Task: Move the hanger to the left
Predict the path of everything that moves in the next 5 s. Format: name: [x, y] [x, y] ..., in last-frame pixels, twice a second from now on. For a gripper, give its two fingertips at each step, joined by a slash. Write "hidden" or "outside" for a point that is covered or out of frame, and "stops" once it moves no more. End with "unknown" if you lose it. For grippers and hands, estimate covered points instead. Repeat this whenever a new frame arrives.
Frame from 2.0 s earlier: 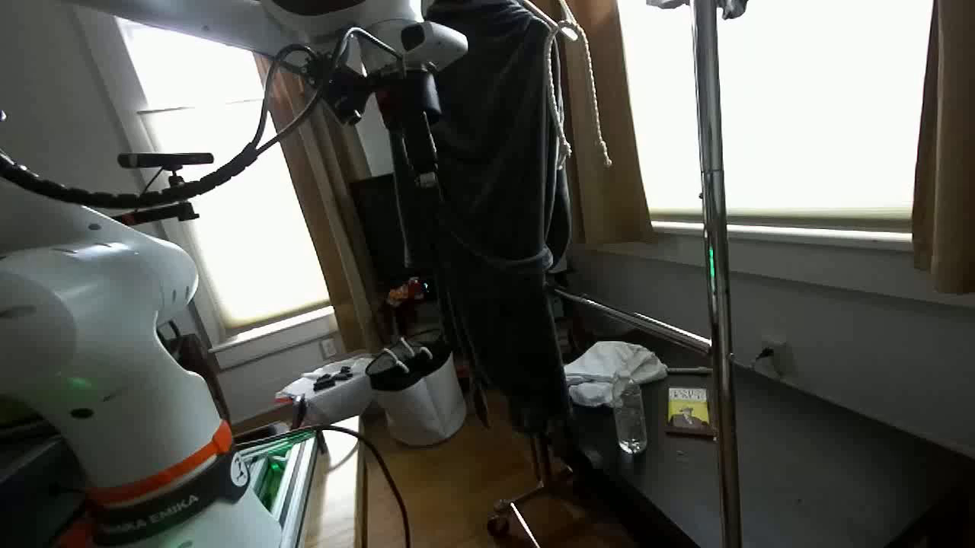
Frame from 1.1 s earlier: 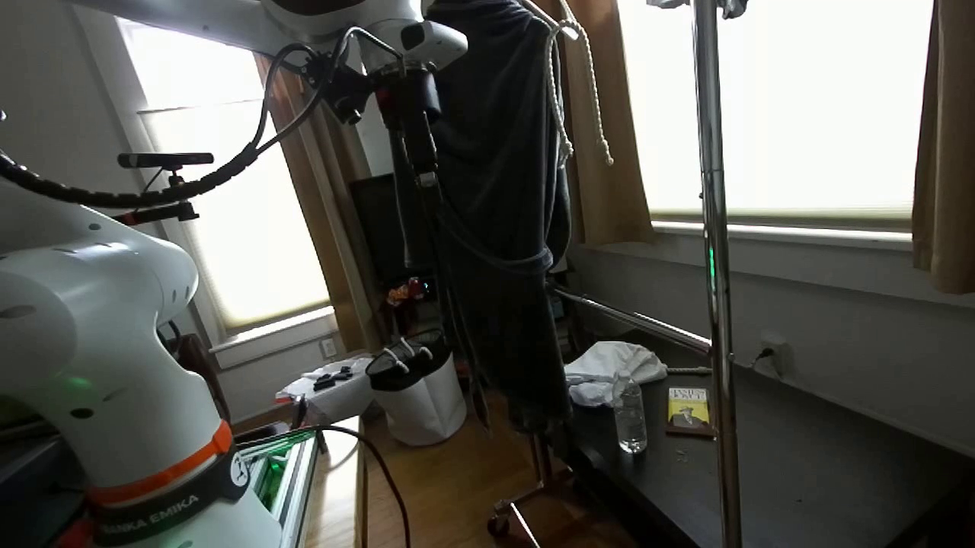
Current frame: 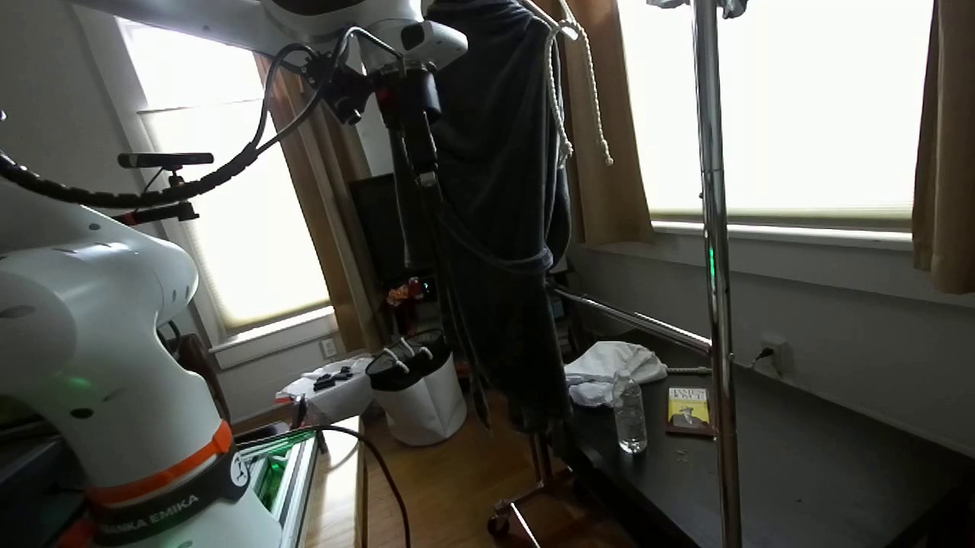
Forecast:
gripper: [436, 207]/[436, 213] [436, 207]/[436, 213] [447, 163]/[454, 160] [458, 66]/[463, 61] outside/[464, 3] outside outside outside outside outside outside

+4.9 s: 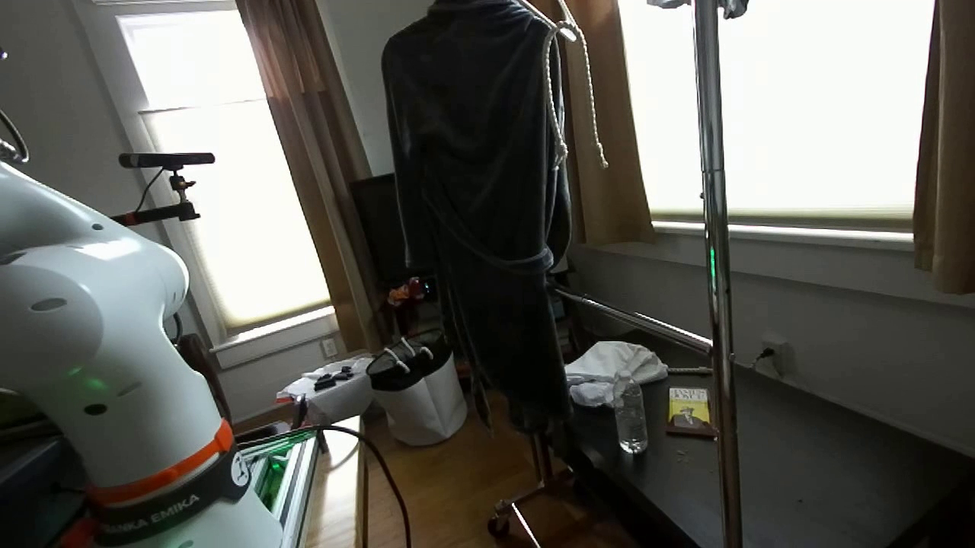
thin black clothes hanger: hidden hidden [491, 9] [395, 58] [353, 64] [401, 15] [478, 6] [490, 6] [535, 6] [524, 5] hidden
gripper: outside outside outside [274, 23]/[273, 23] [285, 38]/[282, 37] outside outside outside outside outside outside

